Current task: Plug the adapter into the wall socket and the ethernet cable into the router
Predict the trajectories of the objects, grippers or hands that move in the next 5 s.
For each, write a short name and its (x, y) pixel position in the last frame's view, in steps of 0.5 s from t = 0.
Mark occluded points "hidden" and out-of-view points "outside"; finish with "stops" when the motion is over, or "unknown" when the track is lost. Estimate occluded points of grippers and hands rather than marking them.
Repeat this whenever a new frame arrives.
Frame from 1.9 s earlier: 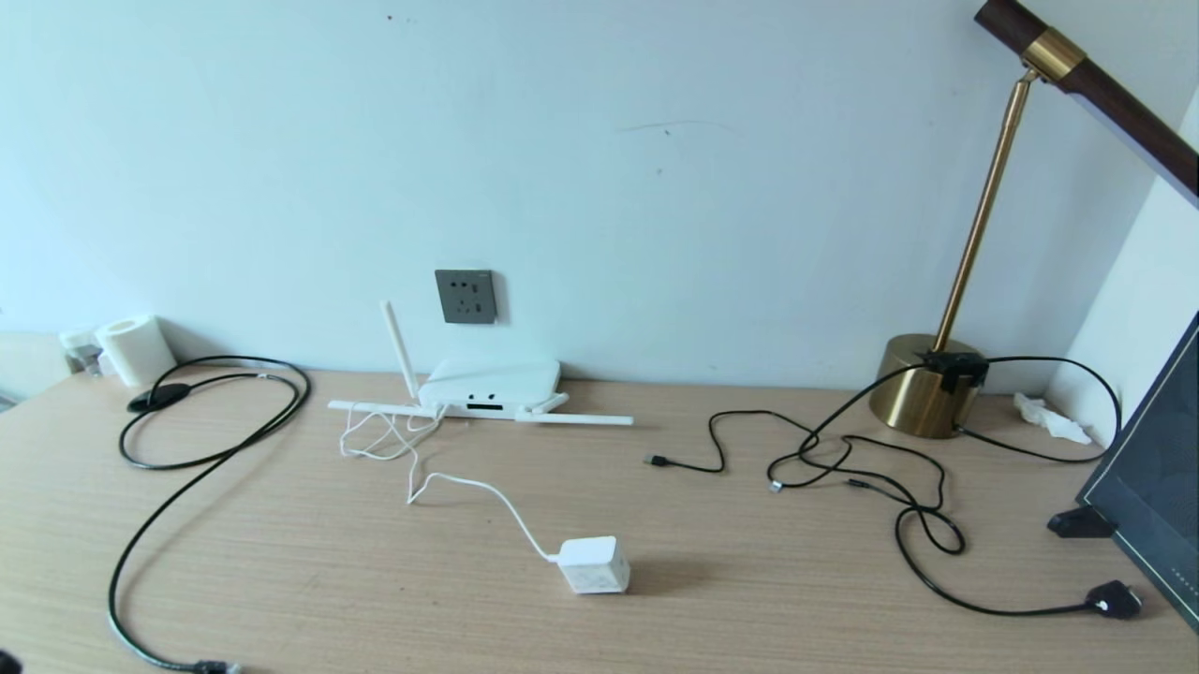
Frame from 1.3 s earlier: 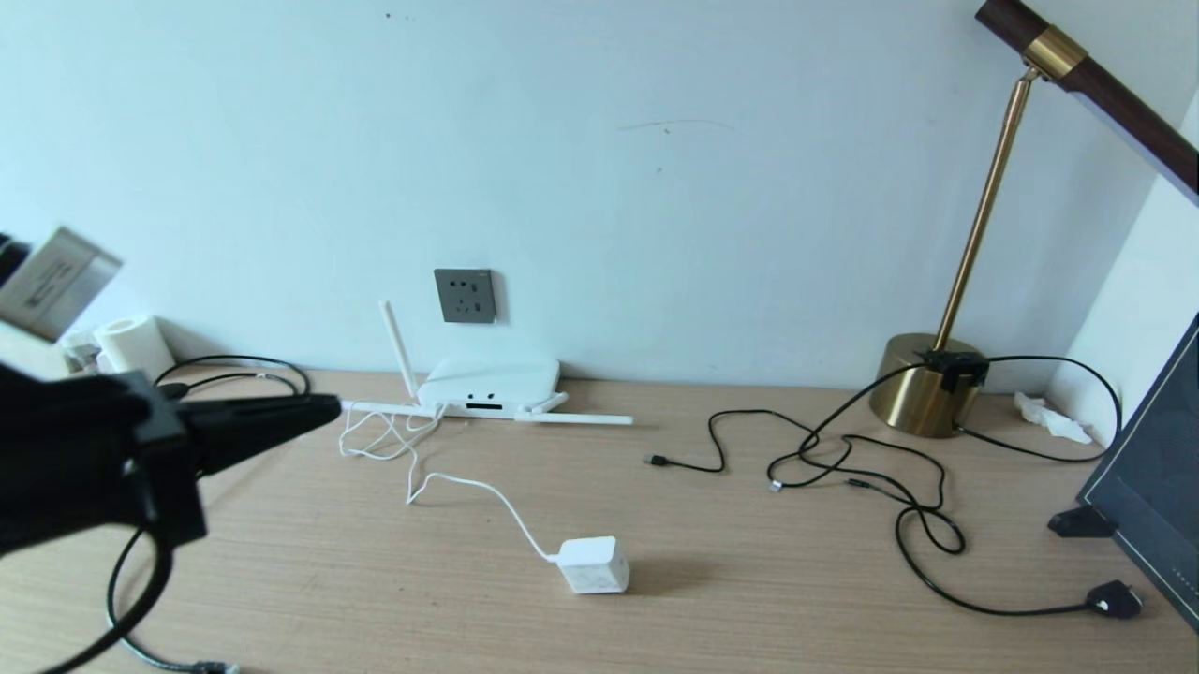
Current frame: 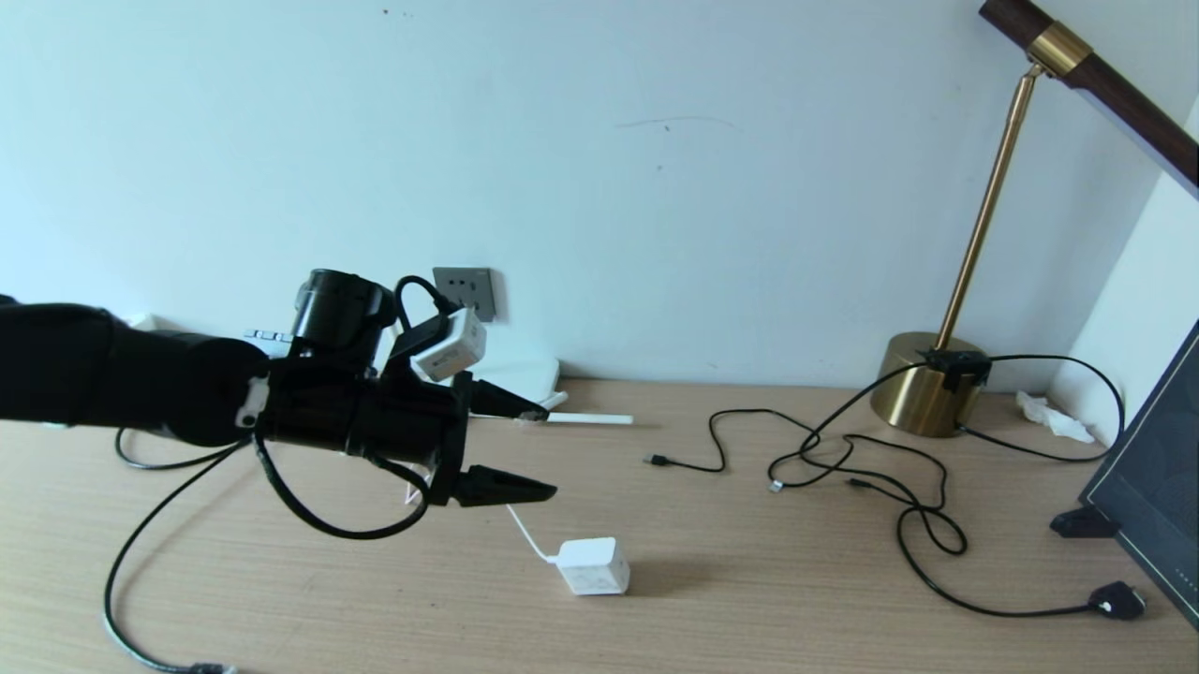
robot's left gripper: (523, 447) (547, 487) (539, 542) (548, 546) (549, 550) (562, 545) (574, 526) (573, 532) (571, 522) (588, 524) (594, 523)

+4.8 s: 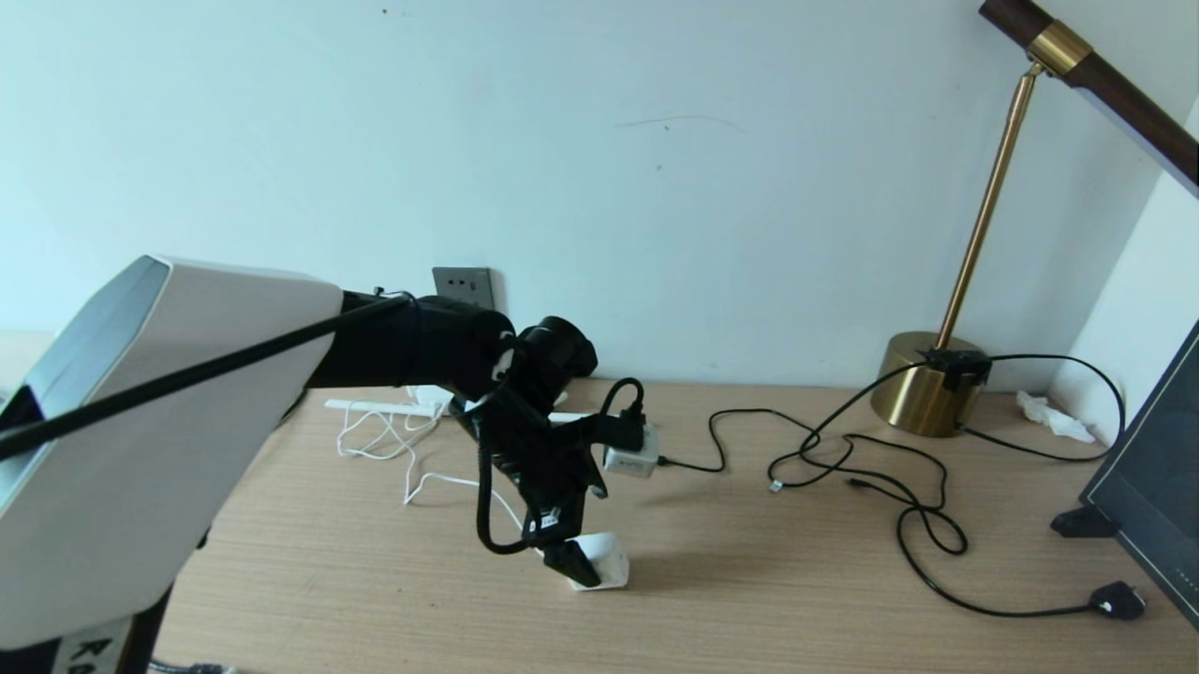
white power adapter: (594, 562) (594, 562) (594, 562) (593, 551) (565, 538) (514, 530) (413, 527) (267, 517) (246, 437) (305, 388) (383, 324)
robot's left gripper: (592, 521) (589, 528) (591, 523) (592, 523) (590, 521) (552, 509) (384, 519) (224, 522) (198, 440) (284, 401) (372, 333)

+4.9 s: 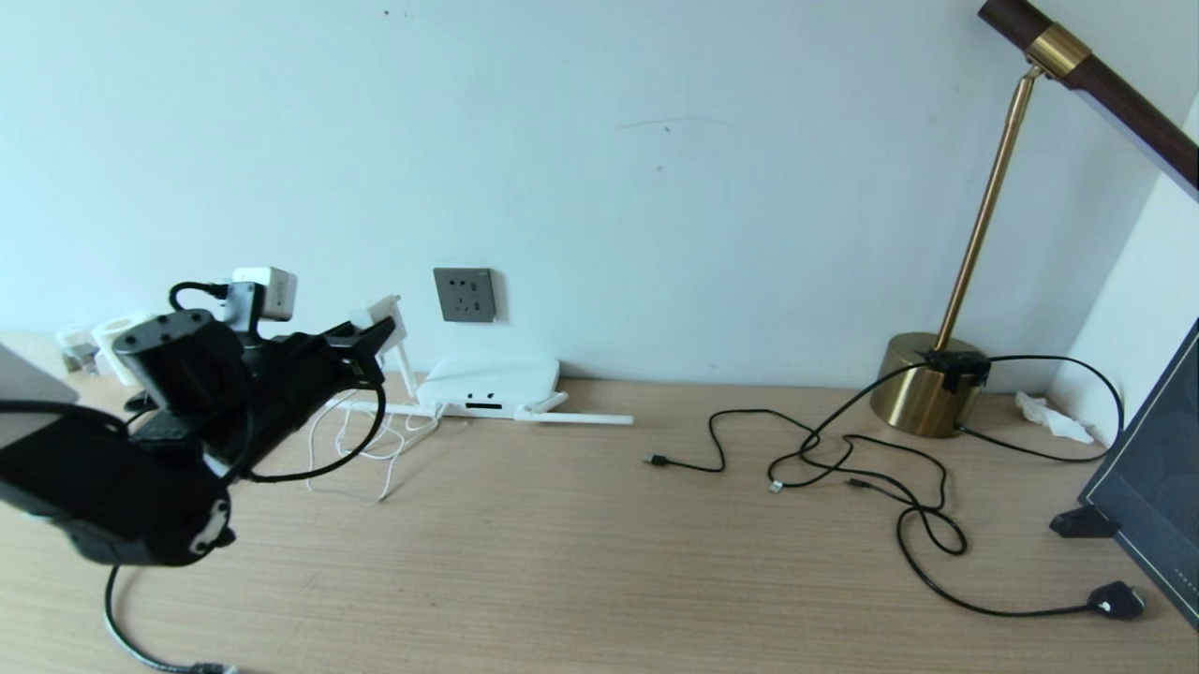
white power adapter: (378, 326) (414, 315) (434, 308) stops
robot's left gripper: (365, 337) (408, 322) (434, 319) (437, 309) stops

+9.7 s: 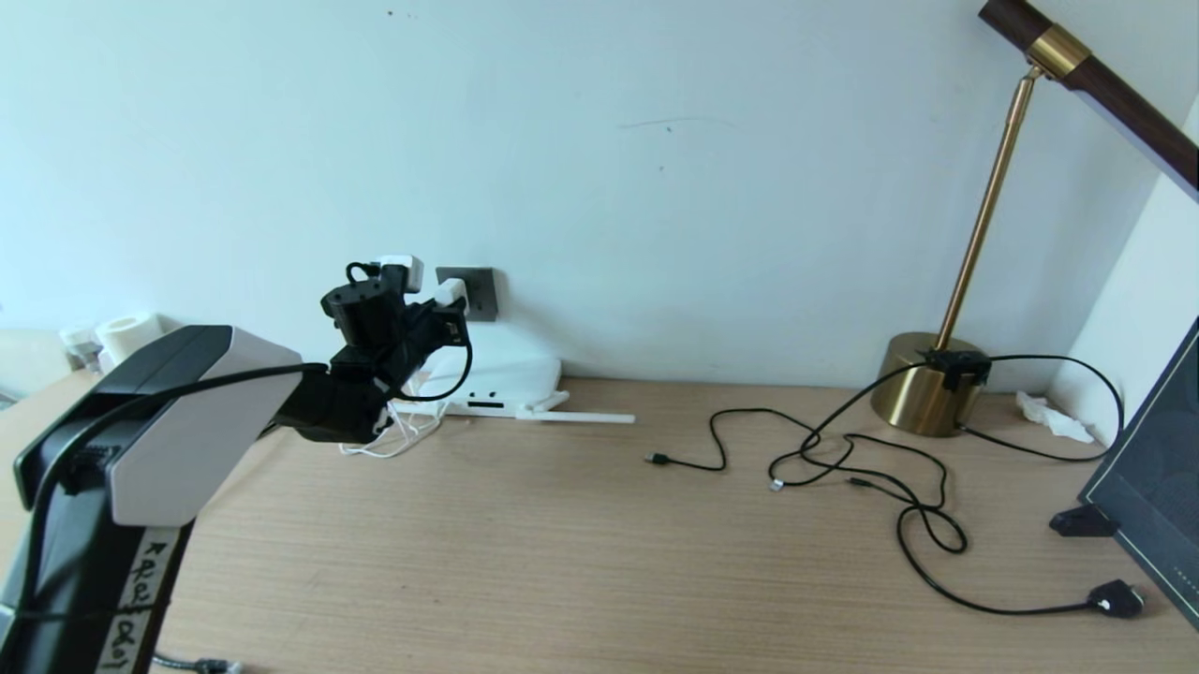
robot's left gripper: (443, 303) (444, 306) (448, 307) (444, 305) (442, 299) (442, 298) (438, 297) (436, 293) (437, 298) (424, 274) (329, 225)

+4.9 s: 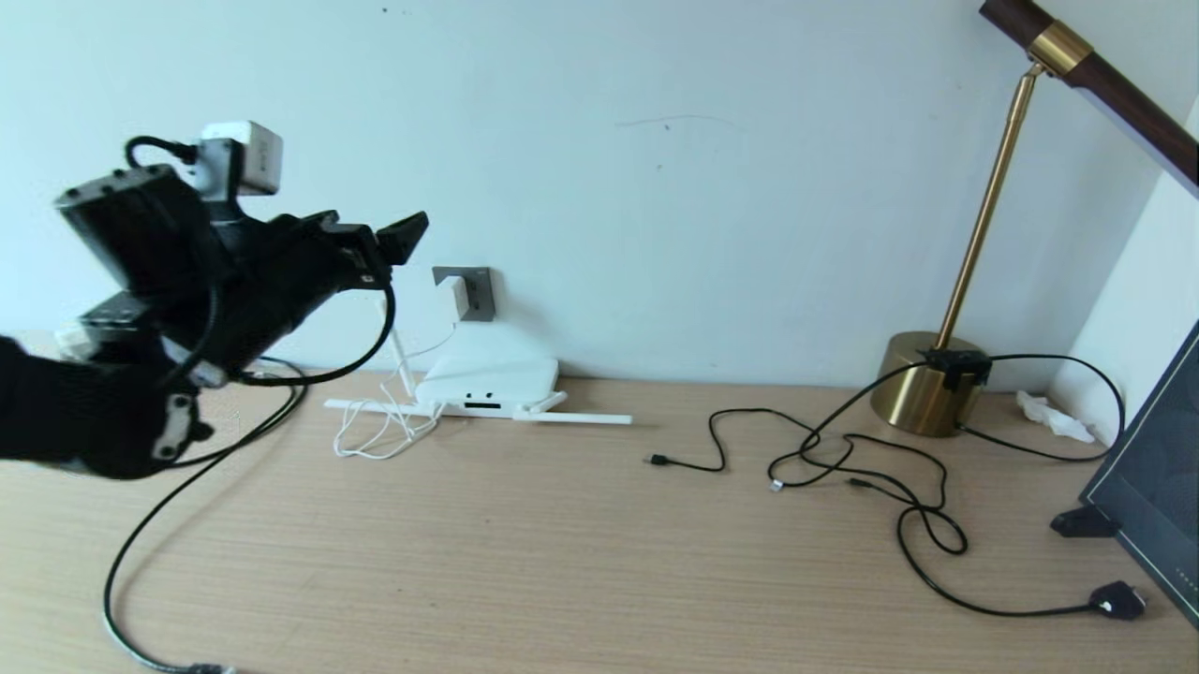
robot's left gripper: (356, 229) (80, 337) outside outside (29, 488) (106, 585) (77, 644) outside outside (116, 672) (155, 646)

